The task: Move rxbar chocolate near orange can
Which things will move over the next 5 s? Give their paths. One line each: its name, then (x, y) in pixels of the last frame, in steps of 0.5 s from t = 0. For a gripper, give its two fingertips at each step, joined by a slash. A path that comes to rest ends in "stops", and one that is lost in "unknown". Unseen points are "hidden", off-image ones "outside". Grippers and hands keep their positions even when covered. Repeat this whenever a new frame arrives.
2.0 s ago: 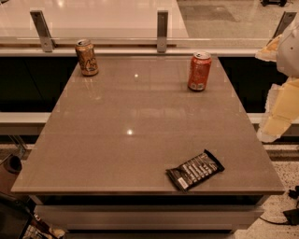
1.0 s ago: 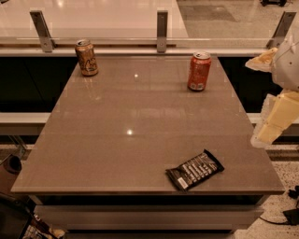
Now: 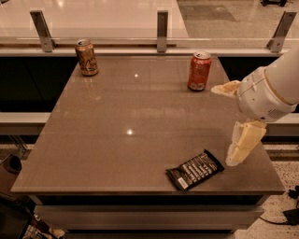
robot gripper with yellow fingers: (212, 90)/(230, 163) (205, 102)/(227, 174) (197, 112)/(226, 181) (191, 120)/(226, 187) (187, 128)/(226, 193) (190, 133)/(228, 198) (191, 137)/(225, 197) (190, 140)/(223, 195) (191, 144)/(221, 193) (193, 147)/(218, 189) (192, 139)/(220, 188)

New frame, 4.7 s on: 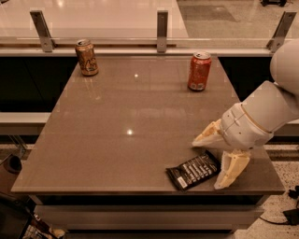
black rxbar chocolate bar: (195, 170) (195, 170) (194, 169) (192, 167) (191, 166) (194, 158) (202, 141) (208, 119) (207, 95) (196, 80) (185, 65)
robot gripper with yellow fingers: (193, 144)/(217, 188) (192, 137)/(221, 188) (195, 143)/(216, 181) (197, 151)/(209, 173) (196, 150)/(207, 172) (199, 143)/(210, 164) (207, 127)/(217, 147) (215, 105)/(223, 126) (215, 82)/(221, 102) (204, 67)/(208, 88) (194, 53)/(195, 74)

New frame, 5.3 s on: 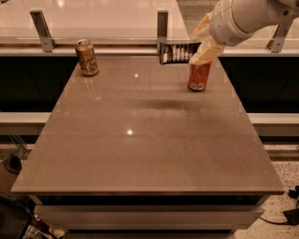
black rxbar chocolate bar: (181, 53) (172, 53) (157, 55) (144, 56) (133, 59) (124, 60) (118, 58) (115, 60) (115, 61) (115, 63) (117, 68)
robot gripper with yellow fingers: (191, 40)/(191, 63) (182, 39)/(182, 61) (165, 41)/(168, 62) (152, 44)/(155, 63) (141, 46)/(143, 65) (132, 48)/(134, 67) (126, 47)/(127, 66) (123, 49)/(124, 68) (122, 50)/(124, 69) (121, 50)/(122, 69) (120, 47)/(121, 67)

